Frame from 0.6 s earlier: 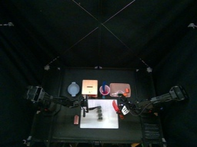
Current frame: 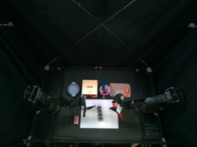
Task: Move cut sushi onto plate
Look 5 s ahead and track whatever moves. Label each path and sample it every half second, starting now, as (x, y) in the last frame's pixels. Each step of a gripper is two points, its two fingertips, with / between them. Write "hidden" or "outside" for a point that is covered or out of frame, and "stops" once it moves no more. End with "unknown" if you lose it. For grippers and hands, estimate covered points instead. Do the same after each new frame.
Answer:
sushi roll piece: (99, 108) (99, 108) (99, 108) (99, 108) (104, 106) (111, 99) (113, 94) stops
sushi roll piece: (100, 112) (100, 112) (100, 112) (100, 112) (100, 112) (100, 112) (100, 112) (100, 112) (100, 112) (102, 110) (107, 106)
left gripper: (96, 106)/(95, 106) (93, 105)/(92, 105) (90, 104)/(90, 104) (88, 103)/(88, 103) stops
right gripper: (109, 108)/(110, 109) (105, 107)/(106, 110) (101, 107)/(102, 111) (98, 107)/(99, 111) (103, 104)/(103, 107) (111, 97)/(110, 100) (110, 97)/(109, 100) (103, 109)/(103, 112) (99, 111)/(99, 115) (101, 109)/(101, 113) (106, 104)/(106, 107)

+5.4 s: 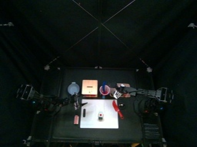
sushi roll piece: (101, 115) (101, 115) (101, 115) (101, 115) (101, 115) (103, 115) (109, 109) (122, 93) (123, 91) stops
right gripper: (116, 93)/(114, 96) (116, 91)/(113, 95) (106, 109)/(106, 111) (100, 113)/(100, 116) (100, 114)/(100, 118) (102, 114)/(102, 117) (109, 107)/(108, 111) (122, 91)/(120, 94) (123, 89)/(120, 93) (107, 111)/(106, 113) (100, 119)/(100, 122)

